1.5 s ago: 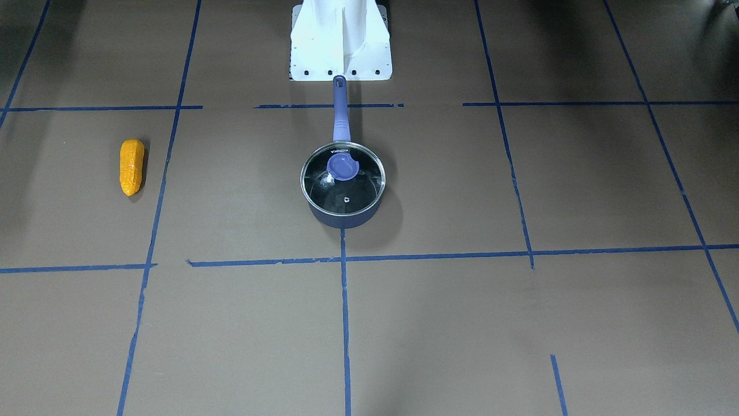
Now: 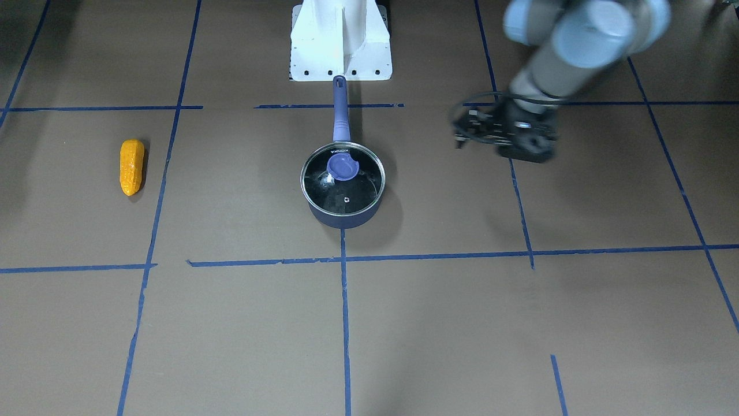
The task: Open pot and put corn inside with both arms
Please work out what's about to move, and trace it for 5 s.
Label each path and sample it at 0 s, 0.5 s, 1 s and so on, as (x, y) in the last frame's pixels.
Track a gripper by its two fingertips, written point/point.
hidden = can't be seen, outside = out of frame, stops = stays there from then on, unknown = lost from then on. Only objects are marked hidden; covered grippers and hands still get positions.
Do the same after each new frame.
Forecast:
glass lid with blue knob: (343, 178) (343, 178) (343, 178) (343, 178) (343, 178) (343, 178) (343, 178) (365, 173) (400, 165) (438, 163) (465, 166)
robot's left gripper: (467, 149)/(425, 142) (380, 144)/(335, 141) (375, 163)/(332, 163) (368, 162)/(325, 161) (364, 159)/(320, 158) (363, 163)/(320, 162) (364, 169)/(323, 168) (360, 169)/(329, 168) (417, 156)/(386, 153) (477, 154)/(447, 152) (481, 161)/(453, 160)

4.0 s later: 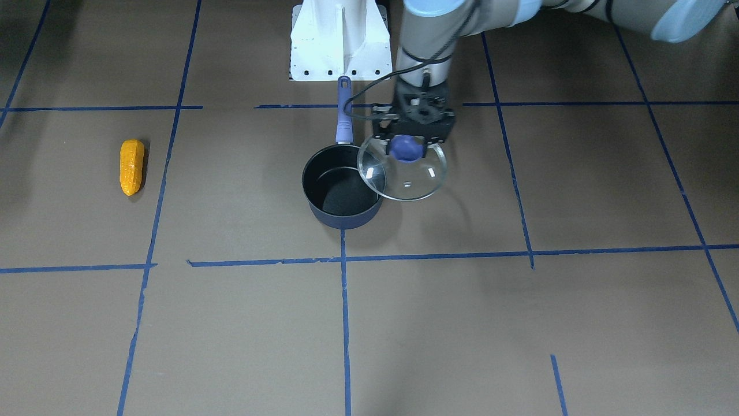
yellow corn cob: (132, 166) (132, 166) (132, 166) (132, 166) (132, 166) (131, 167) (131, 168) (174, 169) (244, 169) (310, 170) (336, 179)
glass lid with blue knob: (402, 164) (440, 163) (465, 167) (464, 177) stops
robot's left gripper: (422, 155)/(390, 153) (478, 153)/(448, 152) (481, 162)/(453, 161) (484, 171)/(457, 169) (507, 167)/(467, 165) (524, 161)/(483, 160) (527, 162)/(486, 160) (528, 161)/(487, 159) (530, 157)/(488, 155) (530, 157)/(488, 155) (538, 158)/(496, 157)
robot's right gripper: outside outside outside outside (82, 155)/(46, 160) (133, 158)/(96, 161) (152, 168)/(117, 170) (154, 170)/(139, 171) (265, 164)/(249, 166) (334, 172)/(317, 171) (353, 177)/(332, 176)

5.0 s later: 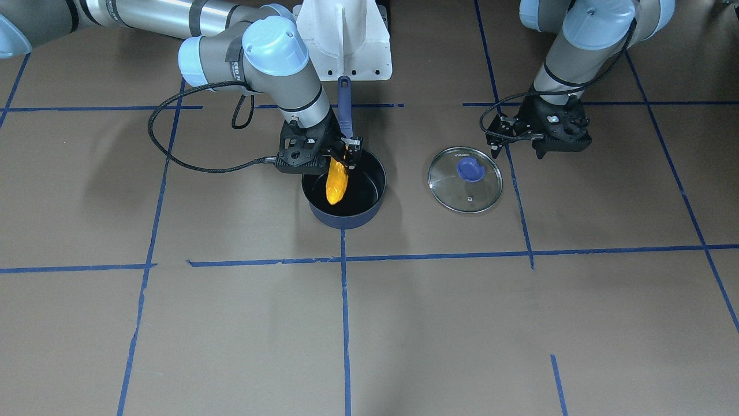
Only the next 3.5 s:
yellow corn cob: (336, 179) (346, 183) (355, 187) stops
robot's left gripper: (538, 158)/(496, 157) (615, 168)/(569, 163) outside/(715, 176) outside outside outside outside outside
robot's right gripper: (353, 177)/(332, 176) (317, 172)/(276, 169) (120, 167)/(81, 170) outside outside stops

